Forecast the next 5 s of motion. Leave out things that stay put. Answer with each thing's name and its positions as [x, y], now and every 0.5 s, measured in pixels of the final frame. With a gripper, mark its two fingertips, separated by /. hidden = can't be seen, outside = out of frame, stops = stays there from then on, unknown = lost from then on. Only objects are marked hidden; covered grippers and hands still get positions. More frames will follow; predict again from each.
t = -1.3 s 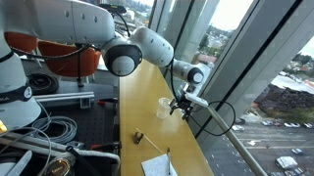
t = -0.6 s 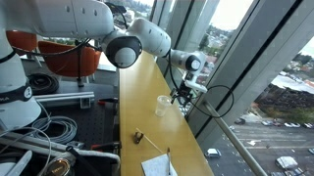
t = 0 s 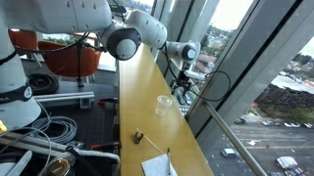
clear plastic cup: [162, 106] [162, 106] [162, 106] [162, 106] [162, 108] [162, 109] [162, 111] [160, 113] [157, 117] [158, 119] [158, 119]
gripper: [183, 96]/[173, 95] [179, 97]/[171, 99] [177, 97]/[169, 98] [176, 98]/[168, 99] [171, 100]/[163, 100] [170, 103]/[161, 102] [165, 111]/[156, 108] [161, 116]/[151, 112] [160, 119]/[150, 115] [166, 119]/[155, 117] [166, 104]/[156, 104]

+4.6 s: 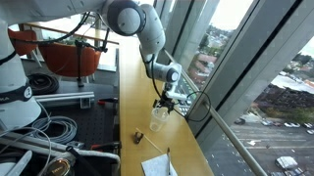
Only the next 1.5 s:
gripper: [168, 115]/[157, 115] [166, 101]/[156, 102] [160, 94]/[150, 93] [147, 105]/[134, 102]

